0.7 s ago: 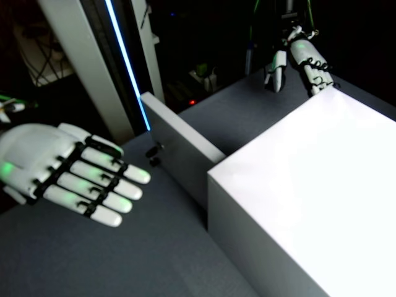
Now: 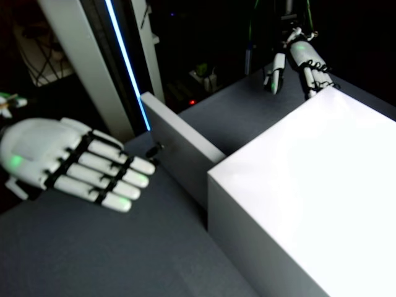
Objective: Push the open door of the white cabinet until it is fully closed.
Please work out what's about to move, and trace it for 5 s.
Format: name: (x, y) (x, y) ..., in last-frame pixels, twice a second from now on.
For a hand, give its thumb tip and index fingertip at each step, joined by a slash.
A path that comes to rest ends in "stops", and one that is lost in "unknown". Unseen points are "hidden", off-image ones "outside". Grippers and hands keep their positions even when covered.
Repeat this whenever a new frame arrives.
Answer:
white cabinet door: (184, 157) (184, 157) (186, 156) (193, 153) (203, 149) (216, 146) (233, 145) (239, 147) hidden hidden hidden
left robot hand: (123, 148)/(153, 170) (126, 136)/(153, 159) (131, 124)/(156, 148) (143, 116)/(173, 138) (156, 115)/(187, 135) (172, 117)/(203, 130) (189, 119)/(225, 126) (204, 126)/(240, 130) (217, 135)/(254, 140) (197, 125)/(236, 132) (177, 115)/(219, 124)
right robot hand: (274, 93)/(312, 98) (276, 93)/(314, 97) (277, 93)/(316, 97) (279, 93)/(317, 96) (280, 93)/(319, 95) (280, 92)/(319, 95) (282, 90)/(322, 93) (282, 90)/(323, 93) (282, 90)/(324, 92) (283, 88)/(326, 91) (284, 87)/(329, 89)

